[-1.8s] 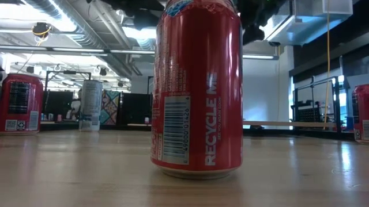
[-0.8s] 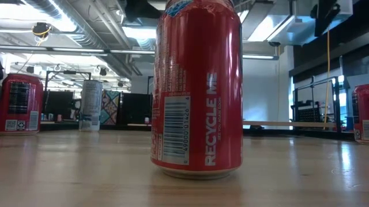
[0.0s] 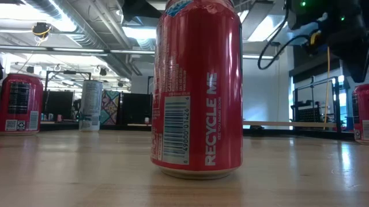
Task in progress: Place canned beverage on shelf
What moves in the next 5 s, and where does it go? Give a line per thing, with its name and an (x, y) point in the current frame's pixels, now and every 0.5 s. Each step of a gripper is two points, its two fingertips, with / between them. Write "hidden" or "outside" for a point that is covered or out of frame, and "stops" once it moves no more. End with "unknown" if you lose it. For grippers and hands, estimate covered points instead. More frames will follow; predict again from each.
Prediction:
red Coca-Cola can: (368, 114) (368, 114) (360, 108) (333, 110) (316, 112) (316, 112) (311, 112) (305, 112) (298, 112) stops
robot's left gripper: (161, 17)/outside (162, 17)/outside (161, 17)/outside (161, 18)/outside (163, 19)/outside (228, 17)/outside (287, 73)/(310, 56) (274, 93)/(295, 83) (267, 102)/(286, 93) (273, 103)/(294, 91) (278, 100)/(298, 87)
robot's right gripper: (362, 81)/(367, 81) outside (361, 85)/outside (322, 92)/(340, 96) (304, 64)/(318, 76) (340, 74)/(347, 78) (330, 91)/(339, 95) (320, 85)/(329, 95) (337, 81)/(341, 91) (319, 90)/(328, 92) (321, 102)/(333, 103)

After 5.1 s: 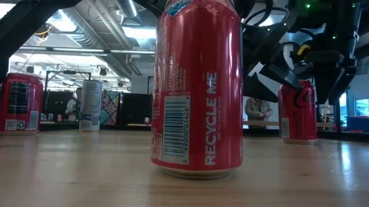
red Coca-Cola can: (297, 112) (291, 112) (282, 109) (285, 111) (285, 111) (285, 111) (285, 111) (284, 111) (272, 85) (247, 74) (246, 100)
robot's left gripper: (278, 99)/(298, 86) (273, 101)/(292, 91) (261, 110)/(279, 103) (261, 99)/(278, 90) (237, 39)/(249, 22) (208, 30)/(215, 6) (189, 31)/(195, 3) (189, 32)/(195, 4) (183, 13)/outside (167, 18)/outside (165, 22)/(171, 3)
robot's right gripper: (321, 103)/(333, 104) (306, 100)/(319, 103) (301, 90)/(314, 103) (307, 71)/(310, 88) (295, 52)/(295, 73) (279, 25)/(274, 47) (277, 62)/(271, 77) (282, 89)/(277, 98) (268, 61)/(266, 71) (243, 59)/(248, 66) (240, 84)/(244, 89)

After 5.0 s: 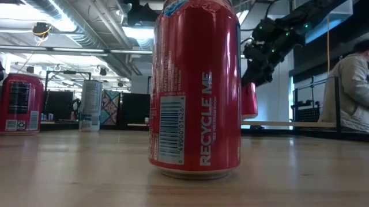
red Coca-Cola can: (246, 100) (240, 101) (238, 101) stops
robot's left gripper: (165, 22)/(171, 3) (165, 22)/(171, 4) (164, 23)/(171, 5) (164, 23)/(170, 4) (150, 34)/(152, 18) (156, 62)/(159, 46) (157, 100)/(163, 92) (171, 113)/(178, 109) (177, 112)/(181, 105) (177, 107)/(179, 95) (175, 98)/(178, 84)
robot's right gripper: (240, 84)/(244, 89) (237, 86)/(242, 90) (231, 85)/(236, 90) (233, 76)/(239, 84) (237, 27)/(241, 45) (233, 30)/(234, 51) (237, 76)/(242, 91) (209, 96)/(221, 106) (209, 101)/(220, 110) (217, 92)/(222, 104) (202, 77)/(205, 91)

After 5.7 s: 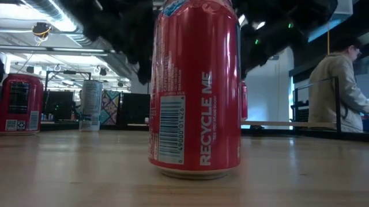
red Fanta can with blue logo: hidden hidden (266, 67) (269, 79) (265, 96) (260, 101) stops
robot's left gripper: (177, 83)/(179, 65) (157, 38)/(158, 16) (158, 38)/(160, 18) (157, 40)/(162, 21) (158, 40)/(163, 23) (158, 40)/(163, 23) (158, 39)/(162, 24) (141, 28)/(142, 11) (101, 27)/(102, 11) (104, 38)/(109, 17) (115, 42)/(125, 21)
robot's right gripper: (184, 82)/(189, 91) (224, 32)/(228, 45) (251, 49)/(256, 56) (263, 73)/(266, 77) (253, 88)/(257, 94) (250, 93)/(253, 97) (250, 84)/(254, 90) (239, 19)/(243, 36) outside/(226, 19) outside/(217, 16) outside/(229, 16)

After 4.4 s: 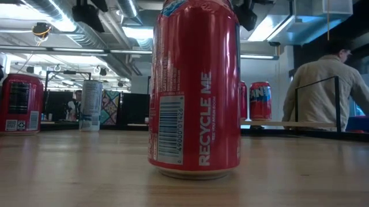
slim white Celsius can: (91, 106) (91, 106) (91, 106) (91, 106) (91, 106) (95, 102) (112, 84) (136, 63) (146, 67) (145, 87) (144, 95)
robot's left gripper: (102, 33)/(106, 13) (112, 40)/(121, 18) (99, 48)/(113, 37) (85, 65)/(98, 63) (87, 86)/(98, 84) (89, 91)/(94, 89) (108, 69)/(110, 64) (130, 48)/(128, 38) (139, 50)/(134, 37) (136, 75)/(120, 67) (145, 72)/(121, 63)
robot's right gripper: outside/(218, 21) outside/(227, 14) outside/(231, 20) outside/(230, 20) outside/(229, 23) (221, 16)/(227, 32) (230, 23)/(232, 42) (233, 34)/(233, 52) (228, 37)/(225, 61) (206, 54)/(207, 78) (204, 53)/(205, 78)

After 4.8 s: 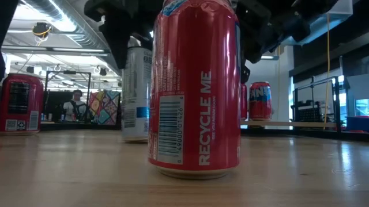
slim white Celsius can: (144, 95) (145, 95) (145, 94) (146, 94) (151, 95) (155, 95) (159, 95) (156, 94) (156, 94) (158, 85) hidden
robot's left gripper: (142, 77)/(123, 68) (135, 47)/(116, 30) (126, 74)/(121, 59) (135, 88)/(130, 77) (135, 77)/(122, 57) (123, 94)/(113, 81) (140, 83)/(126, 63) (139, 84)/(124, 64) (129, 79)/(115, 57) (126, 85)/(111, 64) (114, 58)/(98, 29)
robot's right gripper: (206, 57)/(207, 81) (205, 39)/(203, 69) (167, 18)/(166, 60) (122, 33)/(132, 73) (145, 67)/(155, 96) (159, 68)/(168, 93) (156, 84)/(170, 98) (157, 83)/(168, 98) (148, 49)/(159, 69) (137, 59)/(147, 74) (173, 18)/(179, 31)

